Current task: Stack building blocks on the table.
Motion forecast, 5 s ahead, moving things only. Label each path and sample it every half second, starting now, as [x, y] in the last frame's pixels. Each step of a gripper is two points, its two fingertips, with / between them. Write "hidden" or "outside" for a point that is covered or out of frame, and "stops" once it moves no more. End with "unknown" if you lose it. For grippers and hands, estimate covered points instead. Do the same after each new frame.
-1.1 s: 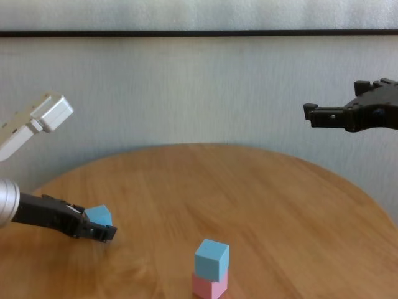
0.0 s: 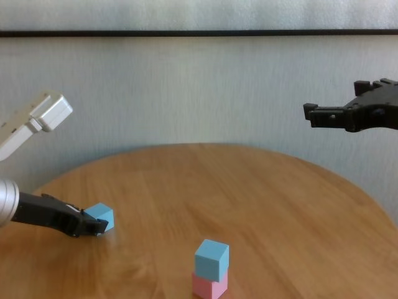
light blue cube: [99, 218] [104, 208] [113, 201] [143, 207] [181, 230] [203, 231] [210, 235] [213, 238] stops
robot's left gripper: [96, 212]/[111, 221] [100, 204]/[112, 212] [109, 192]/[121, 201] [147, 196]/[159, 209] [184, 211]/[195, 228] [205, 216]/[215, 234] [211, 222]/[221, 240] [215, 226]/[225, 242] stops

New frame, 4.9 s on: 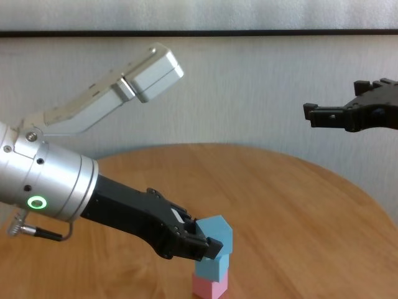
light blue cube: [215, 237] [213, 237] [215, 236] [217, 242] [218, 242] [217, 245] stops
robot's left gripper: [214, 225]/[225, 240] [213, 225]/[224, 240] [216, 227]/[226, 241] [218, 231]/[229, 246] [218, 231]/[230, 246] [216, 226]/[234, 250] [206, 217]/[231, 252] [189, 192]/[216, 225] [151, 140]/[188, 164] [120, 117]/[164, 135] [126, 117]/[174, 133]

